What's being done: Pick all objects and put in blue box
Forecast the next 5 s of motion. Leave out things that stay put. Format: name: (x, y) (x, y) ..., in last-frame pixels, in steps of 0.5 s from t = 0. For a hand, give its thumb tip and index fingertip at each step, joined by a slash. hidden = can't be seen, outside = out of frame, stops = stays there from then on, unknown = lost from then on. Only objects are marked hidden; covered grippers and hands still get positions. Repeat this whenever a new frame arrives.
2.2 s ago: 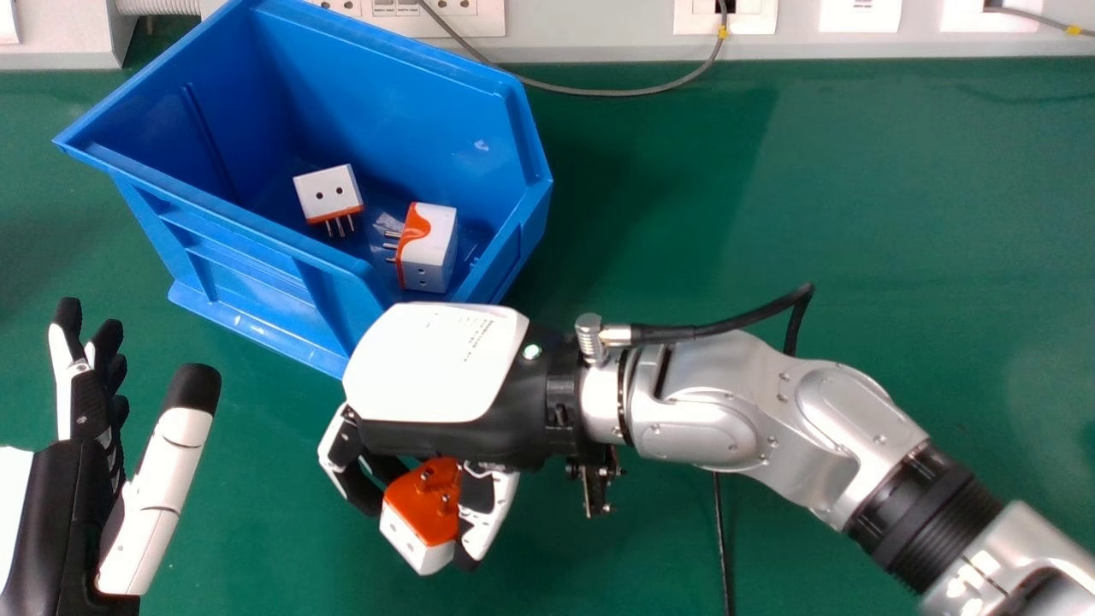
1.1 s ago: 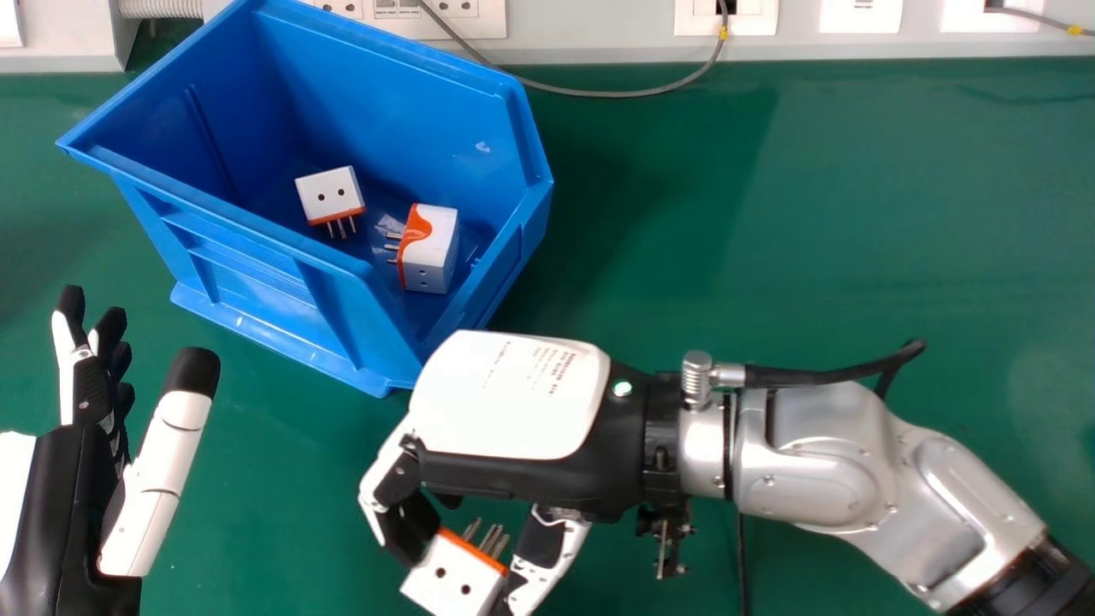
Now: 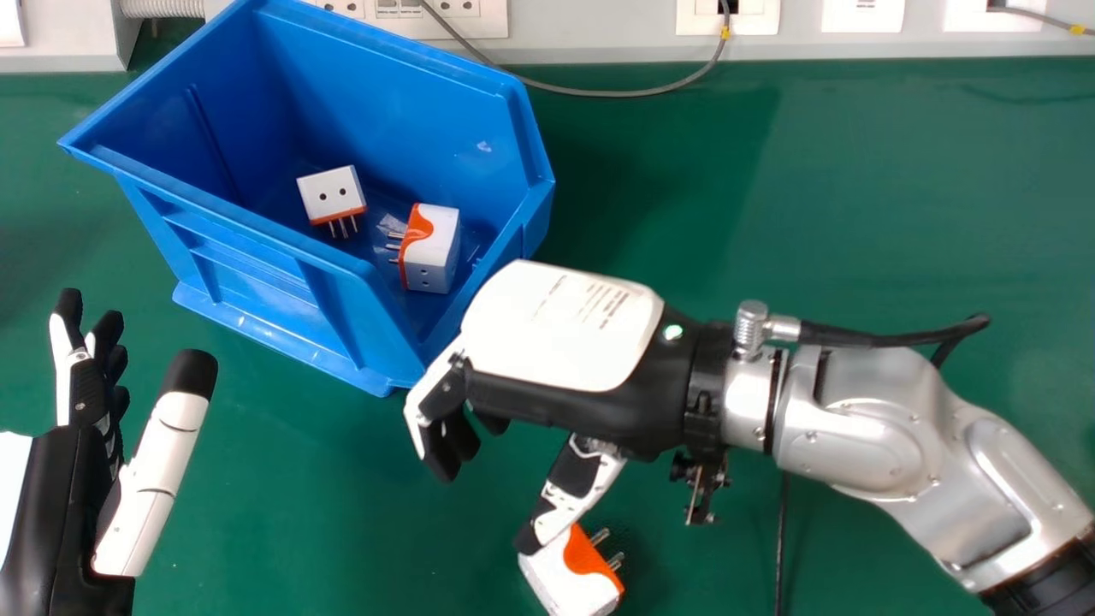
white and orange plug adapter: (571, 573) (571, 573) (571, 573) (571, 573) (571, 573) (571, 573) (571, 573) (568, 571) (554, 555) (554, 517) (561, 454)
right robot hand: (527, 544)/(447, 474) (528, 549)/(449, 478) (565, 586)/(472, 506) (611, 604)/(463, 475) (645, 614)/(440, 429) (637, 614)/(441, 493) (621, 614)/(460, 550) (604, 614)/(468, 542) (589, 607)/(477, 539) (583, 577)/(493, 505) (581, 521)/(506, 440)

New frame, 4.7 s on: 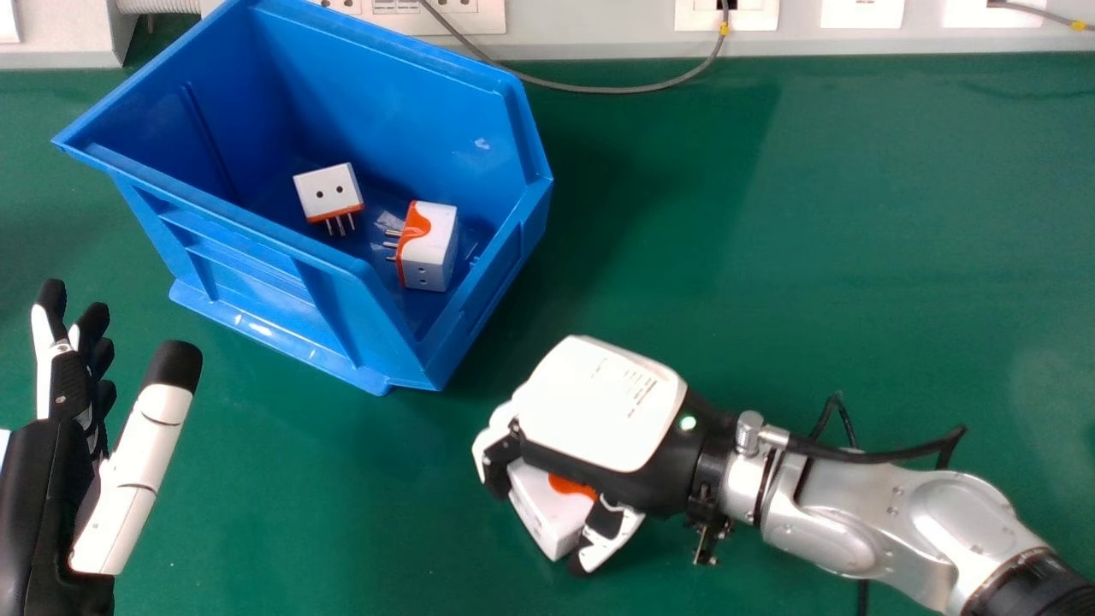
white and orange plug adapter: (554, 501) (565, 422) (576, 343) (532, 274) (447, 218) (397, 188) (373, 173) (366, 178) (376, 180) (389, 181) (395, 222)
left robot hand: (178, 351)/(53, 287) (182, 354)/(57, 292) (187, 358)/(60, 296) (190, 358)/(63, 297) (195, 365)/(64, 302) (195, 370)/(64, 307) (191, 371)/(62, 308) (185, 376)/(56, 312) (180, 383)/(52, 316) stops
right robot hand: (580, 565)/(500, 491) (582, 491)/(511, 406) (584, 418)/(522, 320) (535, 354)/(477, 250) (457, 296)/(387, 198) (417, 262)/(338, 174) (399, 244)/(319, 163) (398, 245)/(317, 175) (409, 244)/(328, 177) (421, 238)/(335, 166) (431, 233)/(312, 133)

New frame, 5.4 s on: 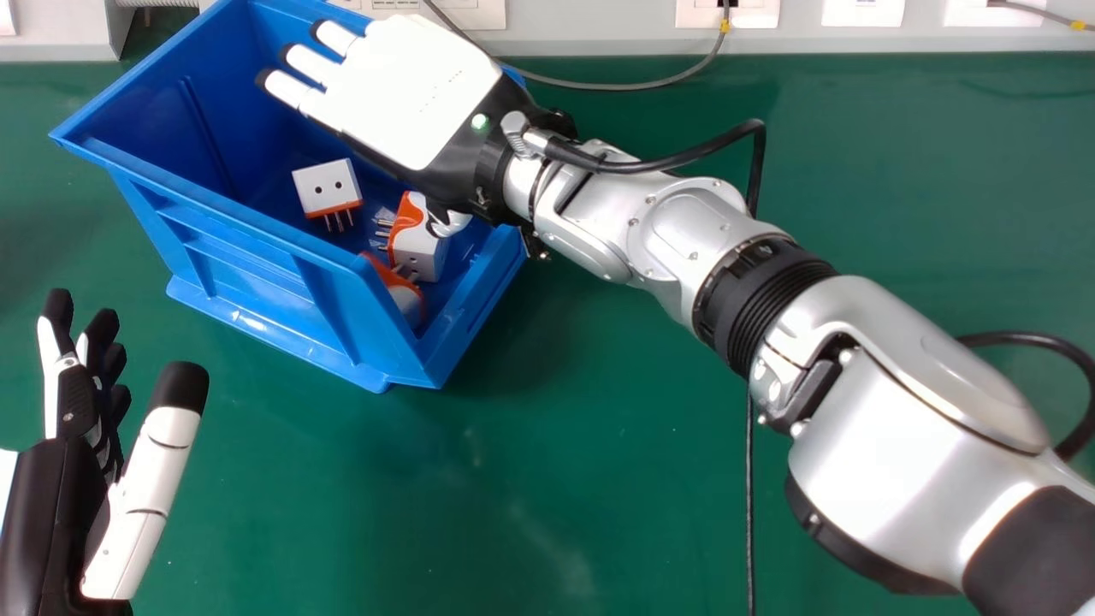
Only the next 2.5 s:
left robot hand: (185, 371)/(60, 296) (196, 369)/(64, 296) (195, 371)/(62, 305) (194, 380)/(65, 317) (193, 393)/(65, 323) (178, 419)/(60, 341)
right robot hand: (438, 228)/(265, 79) (469, 221)/(391, 29) (541, 224)/(613, 0) (658, 303)/(783, 119) (759, 271)/(800, 190) (792, 274)/(777, 209)

